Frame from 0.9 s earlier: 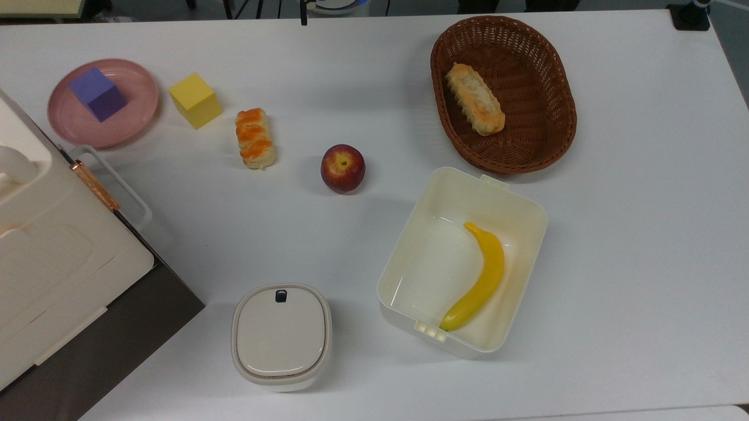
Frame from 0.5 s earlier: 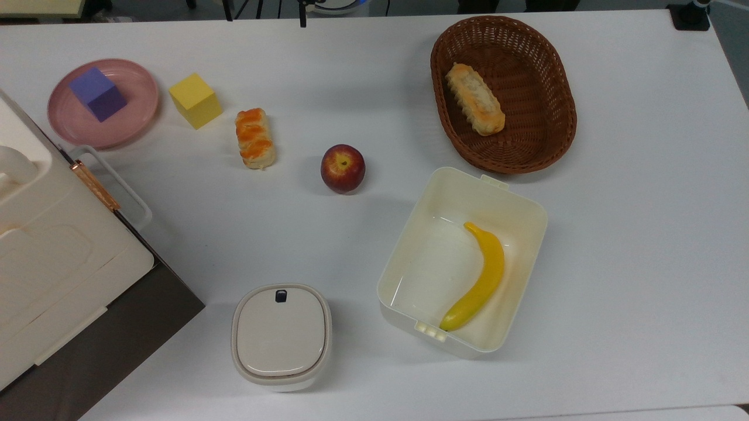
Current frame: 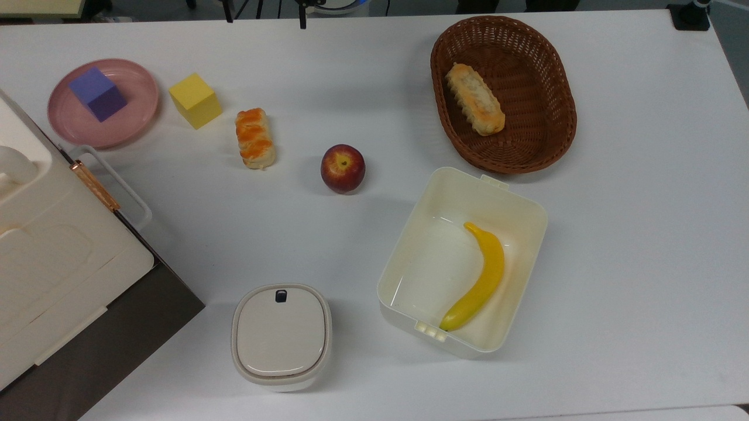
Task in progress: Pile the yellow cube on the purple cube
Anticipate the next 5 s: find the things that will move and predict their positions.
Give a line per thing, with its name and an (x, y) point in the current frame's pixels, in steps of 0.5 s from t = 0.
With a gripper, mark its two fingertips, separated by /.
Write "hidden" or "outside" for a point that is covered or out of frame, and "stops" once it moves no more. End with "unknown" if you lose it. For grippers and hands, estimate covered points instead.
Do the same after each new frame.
yellow cube: (195, 101) (195, 101) (195, 101) (195, 101) (195, 101) (195, 101) (195, 102) (187, 106) (153, 90) (108, 70) (82, 65)
gripper: (232, 18)/(298, 25) (221, 20)/(287, 25) (177, 16)/(242, 15) (150, 17)/(209, 5) (141, 63)/(190, 45) (149, 90)/(194, 71) (156, 102)/(200, 83) (168, 104)/(195, 93) (141, 88)/(170, 80) (83, 55)/(116, 50) (56, 56)/(90, 50)

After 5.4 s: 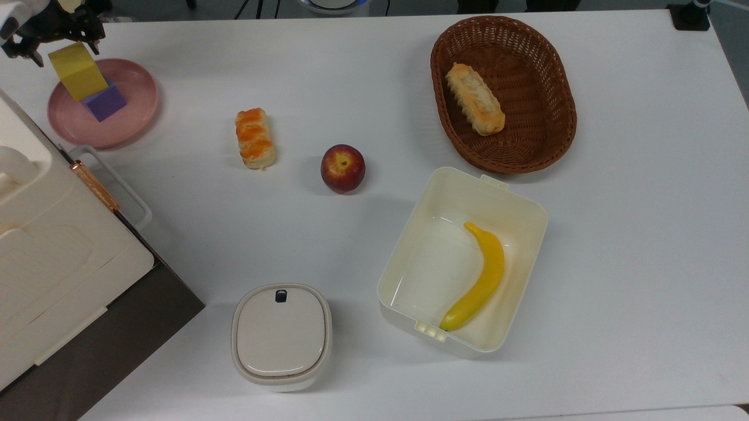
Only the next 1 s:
gripper: (44, 61)/(95, 52) (22, 42)/(81, 37) (126, 73)/(187, 75)

